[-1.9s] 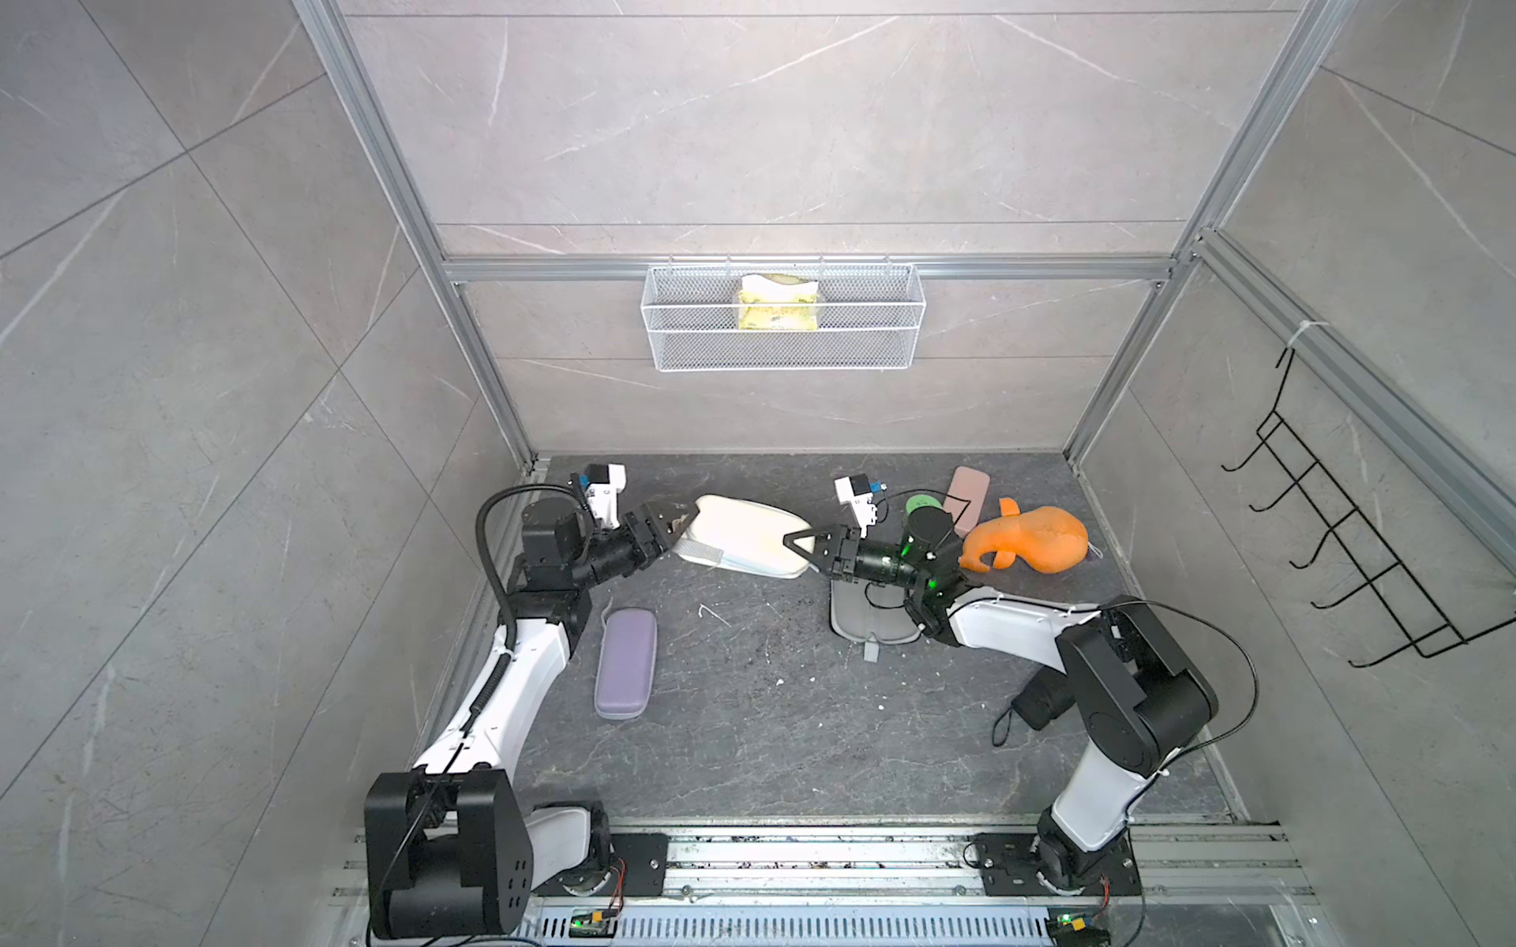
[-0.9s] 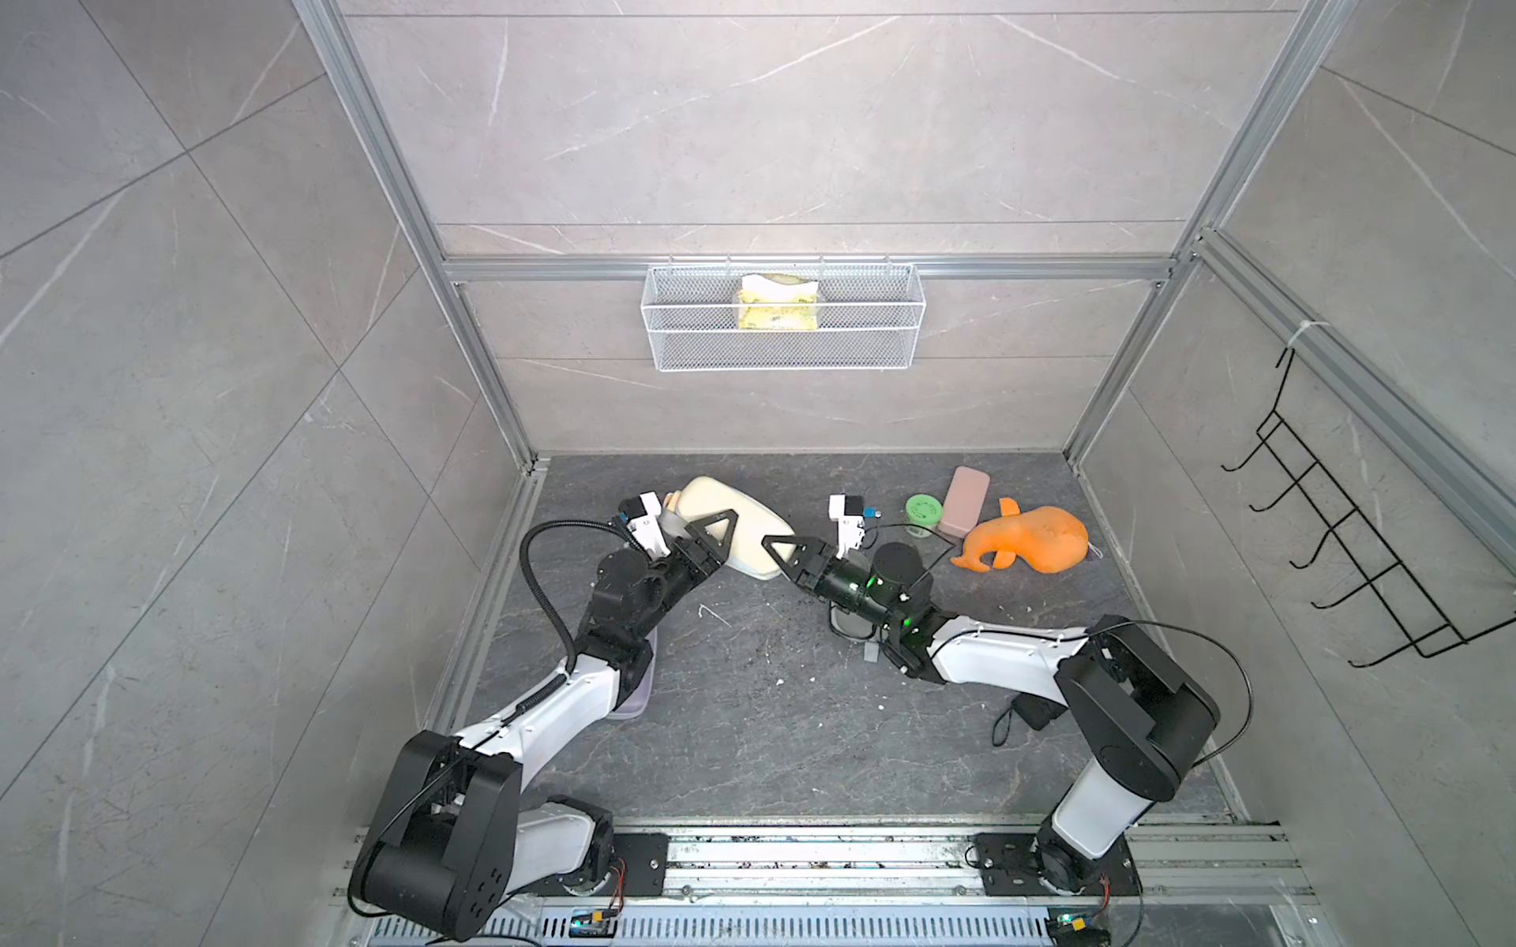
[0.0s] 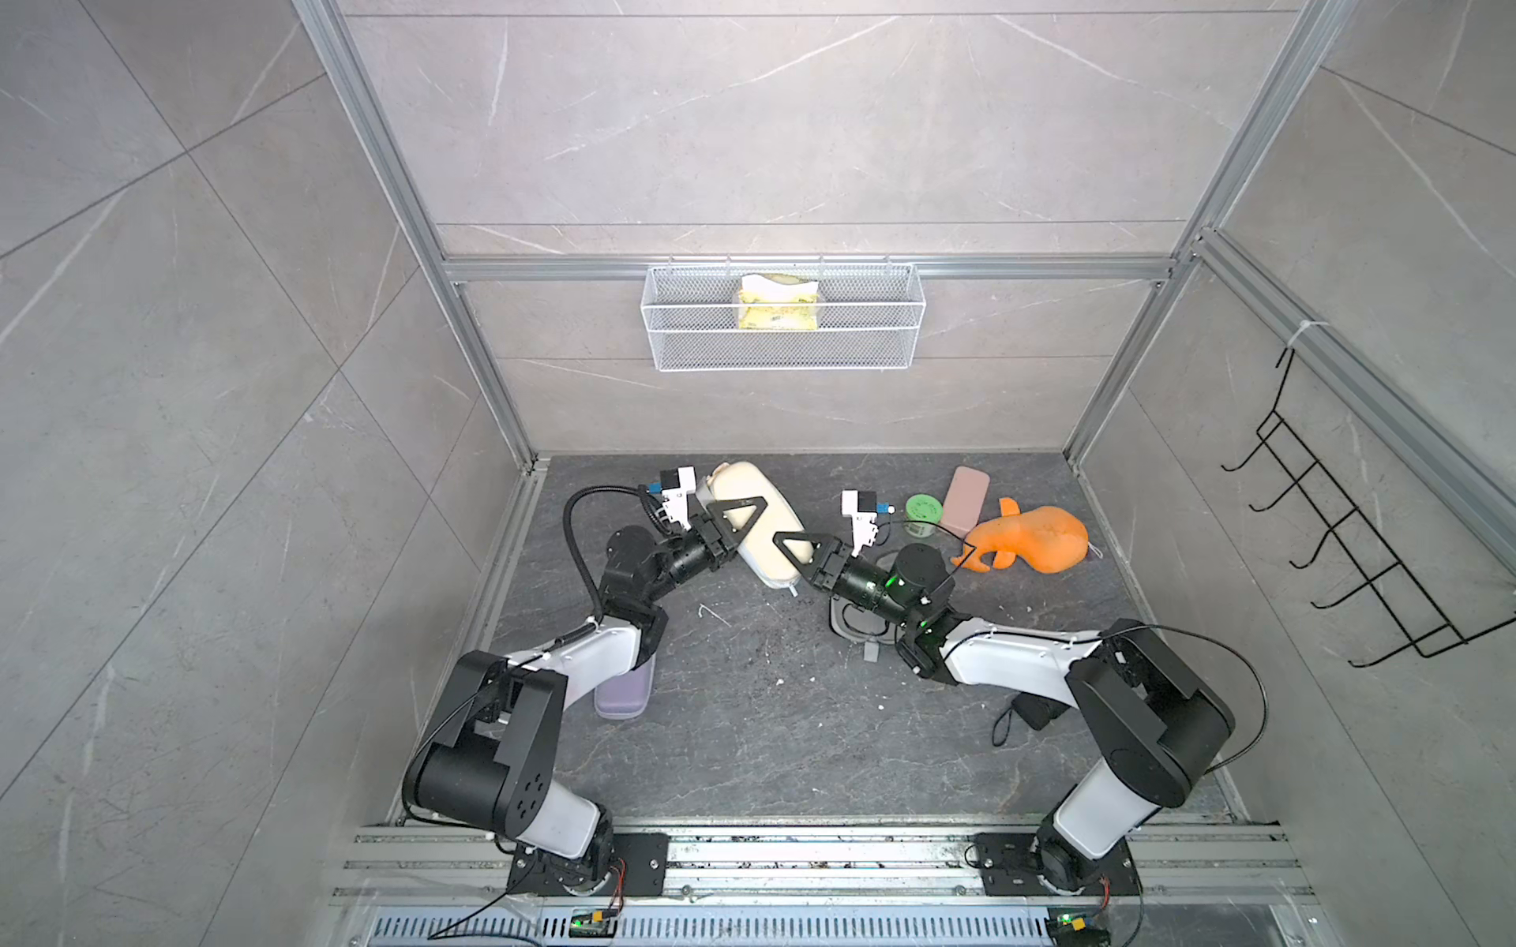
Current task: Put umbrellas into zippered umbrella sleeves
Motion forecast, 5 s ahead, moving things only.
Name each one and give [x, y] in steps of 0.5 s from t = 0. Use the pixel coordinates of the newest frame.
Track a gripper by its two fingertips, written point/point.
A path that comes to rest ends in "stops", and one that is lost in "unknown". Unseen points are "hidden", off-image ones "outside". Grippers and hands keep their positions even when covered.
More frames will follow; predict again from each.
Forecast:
robot's left gripper: [761, 513]/[765, 503] [759, 517]/[763, 511] [736, 486]/[742, 482] [751, 495]/[758, 492] [752, 495]/[759, 492] [743, 498]/[751, 495] [750, 519]/[757, 515] [756, 529]/[763, 526] [770, 518]/[775, 517] [784, 516]/[794, 514] [752, 525]/[767, 514]
robot's right gripper: [774, 537]/[779, 543] [768, 544]/[777, 550] [787, 596]/[811, 584] [757, 586]/[778, 571] [763, 578]/[768, 575] [775, 574]/[777, 574] [787, 567]/[788, 566] [808, 545]/[836, 522] [778, 585]/[792, 569] [772, 573]/[776, 566] [781, 564]/[788, 562]

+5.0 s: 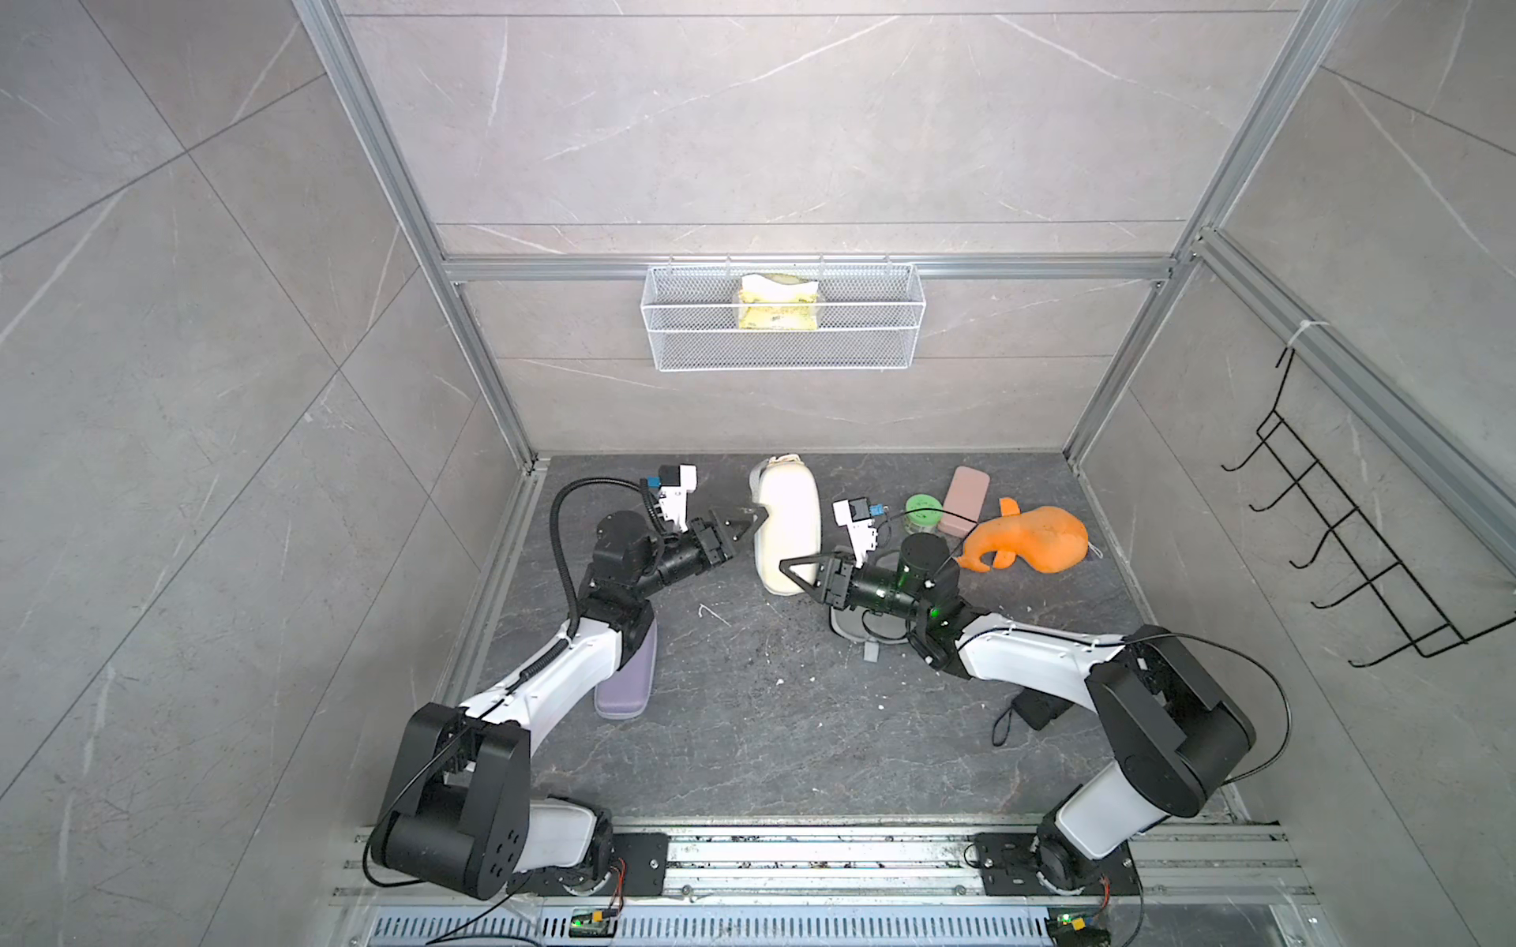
cream zippered umbrella sleeve: [784, 526] [781, 530] [778, 532] [776, 530] [773, 529] [769, 532] [764, 537] [760, 547] [754, 548] [757, 573] [764, 573]
robot's left gripper: [752, 525]/[767, 514] [777, 515]/[788, 510] [768, 511]/[773, 508] [758, 501]/[763, 499] [775, 514]/[779, 512] [775, 519]/[780, 517] [772, 520]/[777, 518] [762, 535]/[768, 533] [759, 530]/[766, 531] [763, 563]/[768, 562] [775, 562]/[780, 561]
robot's right gripper: [781, 564]/[788, 562] [771, 566]/[779, 563] [805, 554]/[818, 548] [812, 586]/[832, 562] [791, 609]/[808, 580] [782, 593]/[794, 574] [784, 581]/[786, 579] [789, 552]/[791, 551] [785, 505]/[786, 503] [810, 545]/[840, 523] [803, 536]/[816, 530]

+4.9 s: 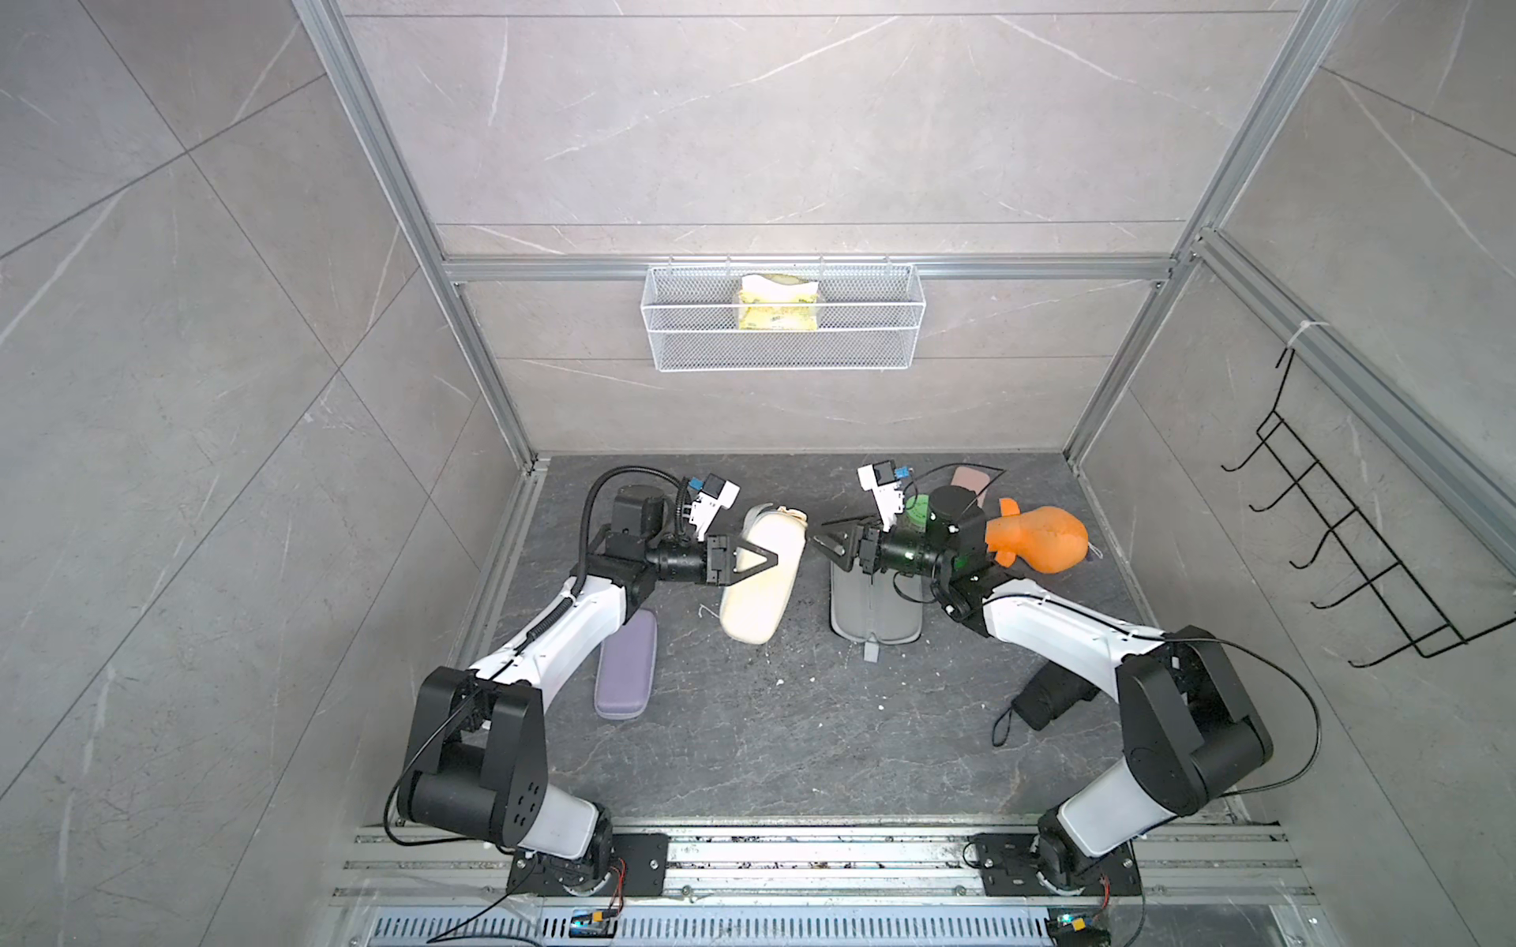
cream zippered umbrella sleeve: [763, 575] [769, 564] [775, 553] [781, 545] [784, 547] stops
robot's left gripper: [771, 562]/[776, 562] [788, 563]/[792, 563] [736, 570]/[753, 556] [753, 565]/[763, 552] [744, 545]/[747, 537] [758, 558]/[761, 550] [762, 562]/[765, 554] [769, 567]/[772, 560] [771, 569]/[774, 562] [771, 561]/[776, 552] [767, 555]/[771, 547]
robot's right gripper: [805, 534]/[822, 527] [798, 536]/[805, 531] [814, 512]/[819, 515] [810, 518]/[817, 526] [867, 517]/[885, 528] [835, 553]/[860, 558] [830, 554]/[864, 552] [817, 562]/[859, 557] [818, 565]/[856, 560] [819, 561]/[841, 563] [820, 552]/[837, 558]

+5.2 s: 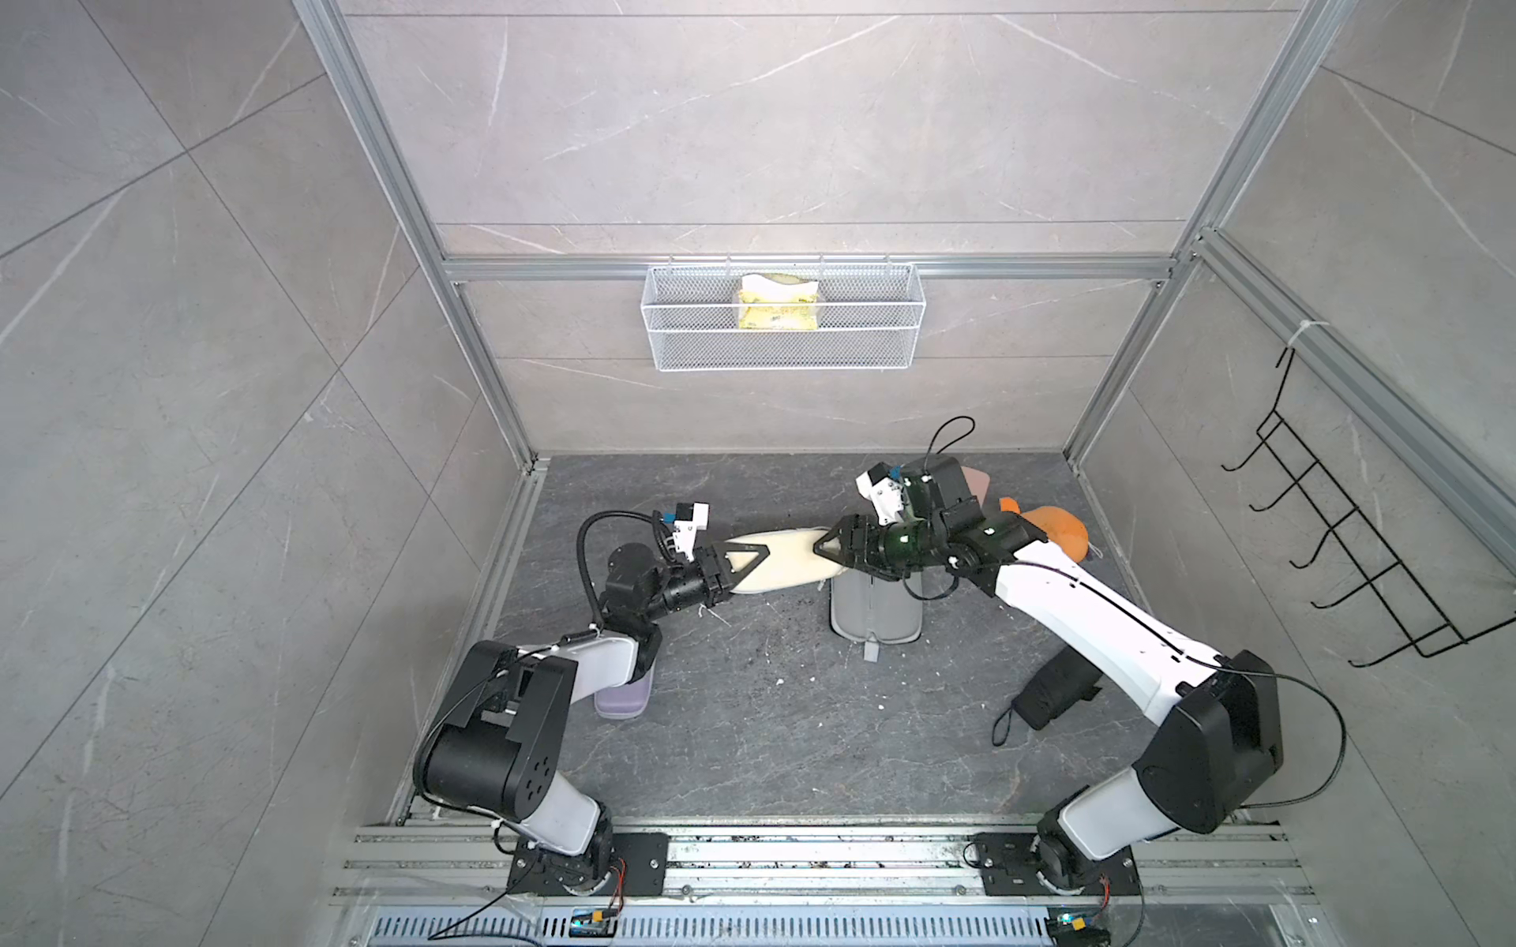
cream zippered umbrella sleeve: [784, 559] [789, 563] [789, 566] [786, 565] [785, 563] [791, 563] [792, 565] [784, 602] [749, 653] [708, 677] [708, 675]
robot's left gripper: [766, 561]/[769, 553] [771, 567]/[774, 558] [777, 569]/[780, 561] [774, 567]/[779, 557] [764, 563]/[766, 555] [782, 567]/[783, 557] [781, 566]/[783, 553] [738, 597]/[760, 580] [686, 613]/[726, 595] [678, 635]/[728, 623] [681, 680]/[723, 667]
robot's right gripper: [814, 549]/[842, 559] [824, 558]/[861, 565] [818, 565]/[849, 572] [827, 559]/[842, 564] [831, 541]/[861, 555] [831, 541]/[854, 561] [844, 547]/[850, 553] [845, 550]/[845, 551] [838, 597]/[859, 604] [793, 646]/[818, 648] [746, 672]/[774, 680]

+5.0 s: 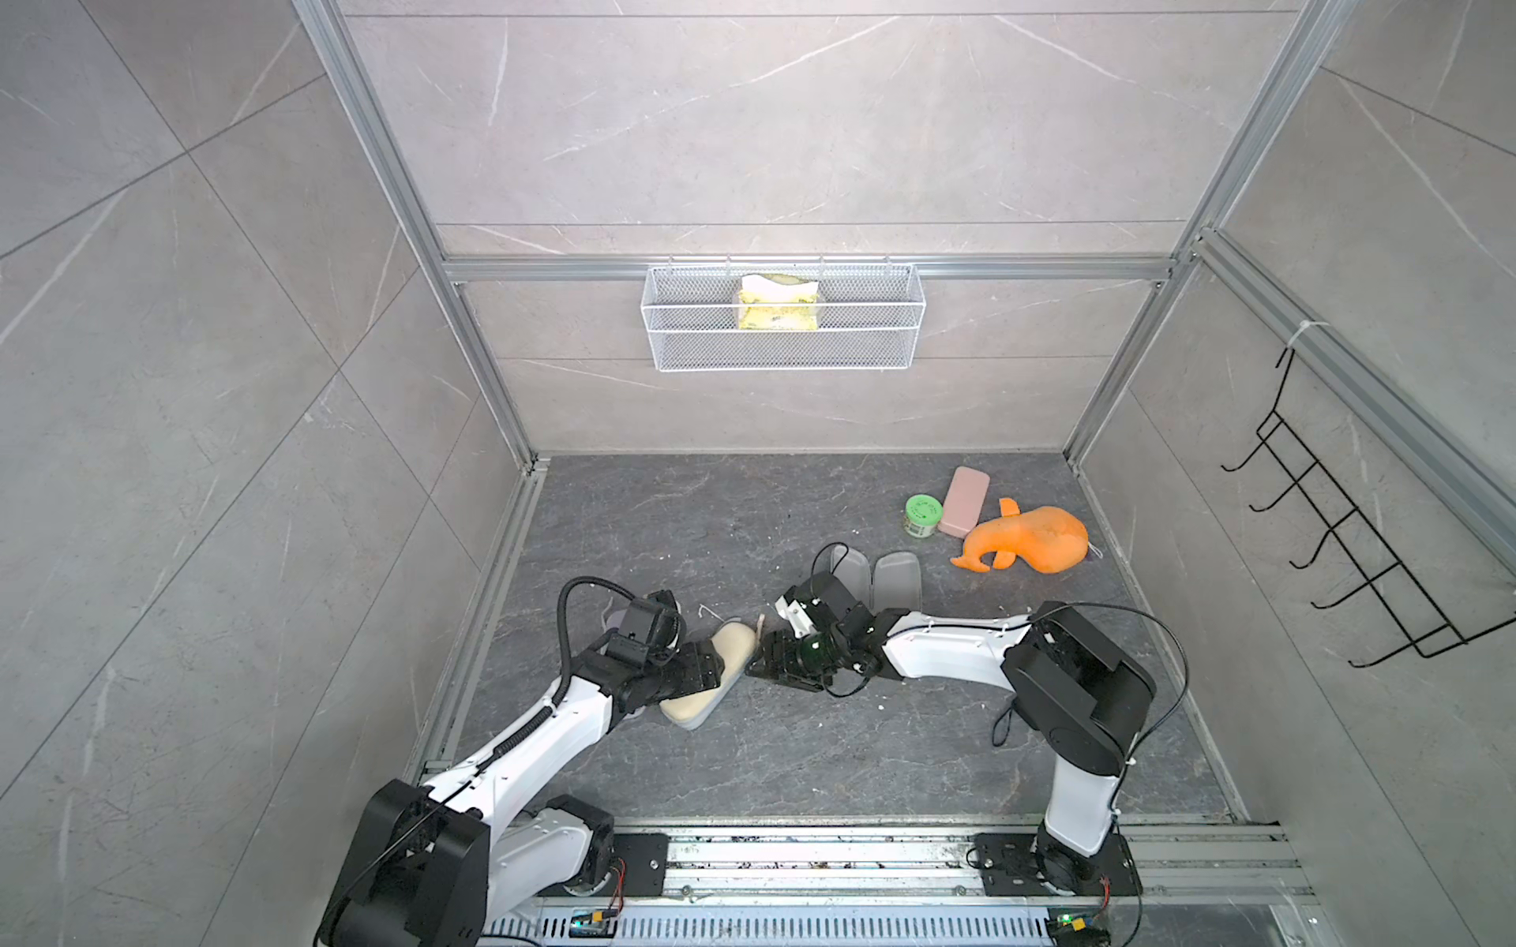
cream zippered umbrella sleeve: [708, 675] [723, 650] [736, 640] [751, 637] [749, 644] [754, 633] [764, 615] [794, 616] [809, 619] [814, 619] [825, 621]
robot's left gripper: [681, 680]/[723, 667] [705, 668]/[727, 656] [690, 650]/[726, 628] [685, 648]/[722, 620] [712, 641]/[746, 611] [737, 624]/[761, 608] [760, 597]/[772, 600] [792, 600]/[804, 613] [803, 601]/[814, 615] [813, 611]/[825, 625] [813, 611]/[834, 636]
robot's right gripper: [746, 672]/[774, 680] [728, 657]/[749, 670] [740, 653]/[748, 651] [764, 637]/[771, 634] [760, 651]/[766, 648] [765, 641]/[770, 639] [784, 612]/[808, 602] [829, 546]/[847, 548] [834, 579]/[843, 581] [829, 587]/[834, 587] [814, 620]/[816, 619]

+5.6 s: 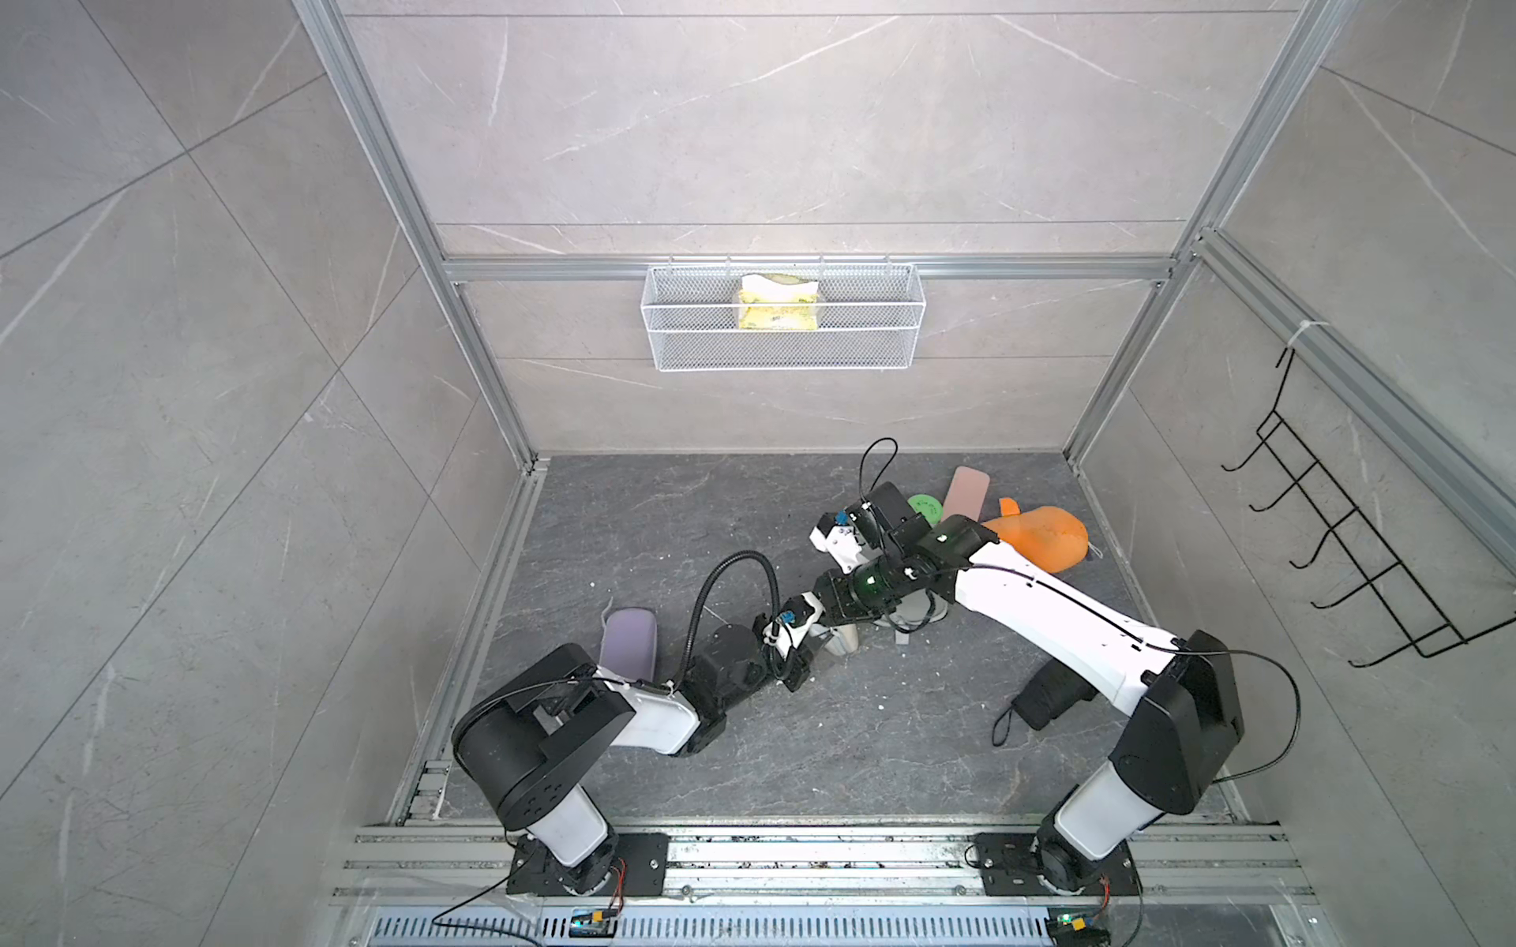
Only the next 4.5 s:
robot's right gripper: [805, 619]/[824, 617] [848, 591]/[876, 593] [838, 603]/[870, 602] [825, 611]/[856, 609] [821, 607]/[849, 608] [816, 610]/[848, 610] [825, 611]/[844, 611] [827, 611]/[863, 613] [829, 601]/[871, 604] [810, 621]/[854, 617]

